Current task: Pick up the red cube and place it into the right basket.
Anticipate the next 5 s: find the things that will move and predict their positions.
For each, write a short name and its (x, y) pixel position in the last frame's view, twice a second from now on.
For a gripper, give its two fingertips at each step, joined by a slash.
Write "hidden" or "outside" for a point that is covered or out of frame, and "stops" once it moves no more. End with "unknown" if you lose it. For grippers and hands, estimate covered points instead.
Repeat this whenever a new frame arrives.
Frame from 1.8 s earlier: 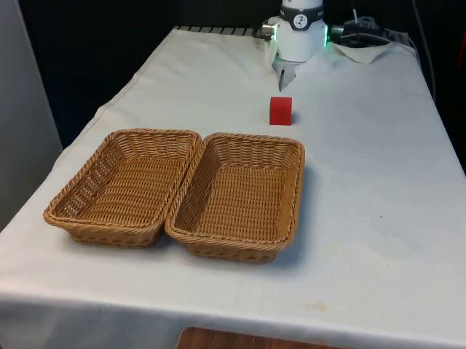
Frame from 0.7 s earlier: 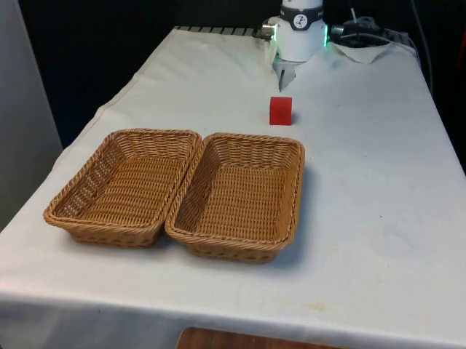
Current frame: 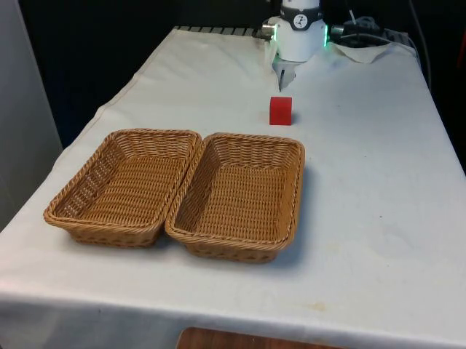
black two-finger gripper: (272, 12)/(321, 11) (270, 34)/(317, 33) (260, 56)/(304, 56) (253, 71)/(296, 73) (259, 82)/(301, 84) (260, 93)/(302, 95) (261, 104)/(302, 106) (262, 111)/(302, 114) (262, 113)/(302, 116) (266, 116)/(297, 118) (270, 116)/(296, 119)

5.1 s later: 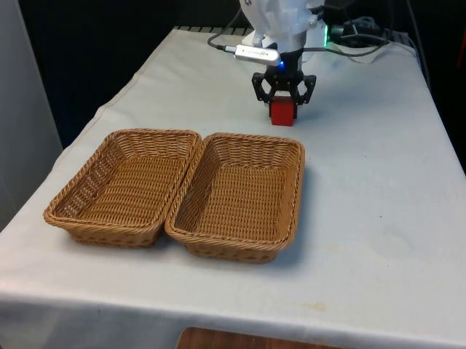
red cube: (282, 111) (288, 95) (289, 78) (280, 63) (261, 63) (238, 69) (215, 75) (193, 91) (170, 108) (150, 133) (142, 154)
black two-finger gripper: (270, 116)/(296, 119) (275, 102)/(301, 103) (277, 85)/(303, 85) (267, 71)/(295, 70) (248, 71)/(276, 71) (225, 77)/(254, 77) (201, 83)/(231, 85) (179, 98)/(209, 102) (156, 113)/(186, 119) (136, 138)/(167, 144) (127, 155)/(160, 161)

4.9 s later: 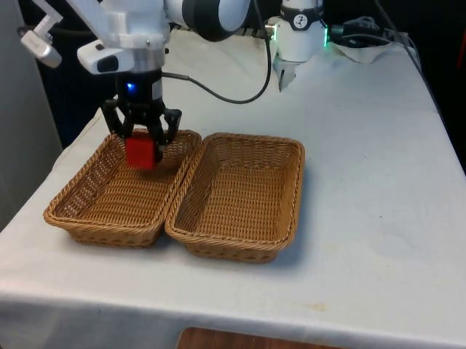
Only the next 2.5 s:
red cube: (142, 151) (142, 169) stops
black two-finger gripper: (127, 155)/(159, 161) (123, 156)/(163, 164) (124, 144)/(169, 152) (125, 133)/(175, 141) (148, 123)/(203, 131) (174, 115)/(231, 125)

